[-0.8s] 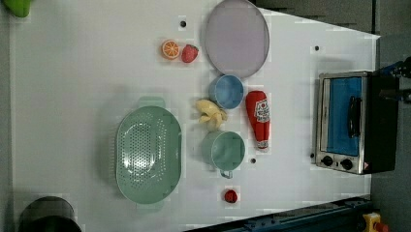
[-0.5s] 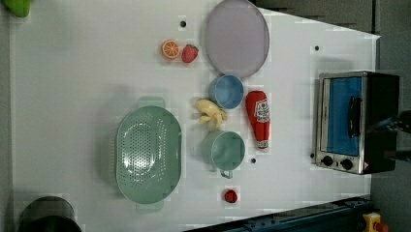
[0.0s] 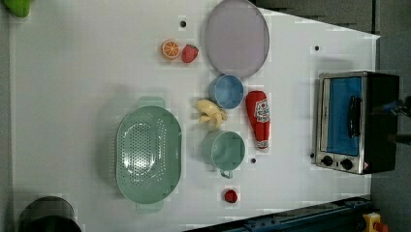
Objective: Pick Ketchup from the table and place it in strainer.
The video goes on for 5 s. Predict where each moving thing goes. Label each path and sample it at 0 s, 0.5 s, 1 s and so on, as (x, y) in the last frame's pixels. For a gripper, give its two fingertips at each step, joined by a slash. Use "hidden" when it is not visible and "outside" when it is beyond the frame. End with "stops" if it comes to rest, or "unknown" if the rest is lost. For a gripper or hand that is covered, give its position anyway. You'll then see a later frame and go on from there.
red ketchup bottle: (259, 119) (259, 119) (259, 119) (258, 120) (257, 122) (281, 121) (319, 112) (293, 113) (216, 141) (165, 153) (149, 152)
black robot gripper: (372, 112)/(388, 138) (320, 113)/(345, 125) (276, 114)/(307, 116) (261, 119)/(288, 119) (246, 123)/(268, 123) (270, 122)/(291, 123) (304, 113)/(325, 116) (277, 115)/(300, 118) (200, 143)/(222, 146) (149, 155)/(172, 157) (144, 144)/(173, 147)

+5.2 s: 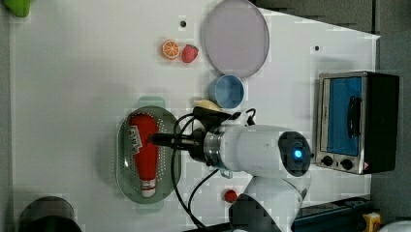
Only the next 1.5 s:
black robot gripper: (148, 138)/(180, 142) (204, 132)/(234, 138) (299, 90)/(325, 115) (371, 87)/(387, 119)

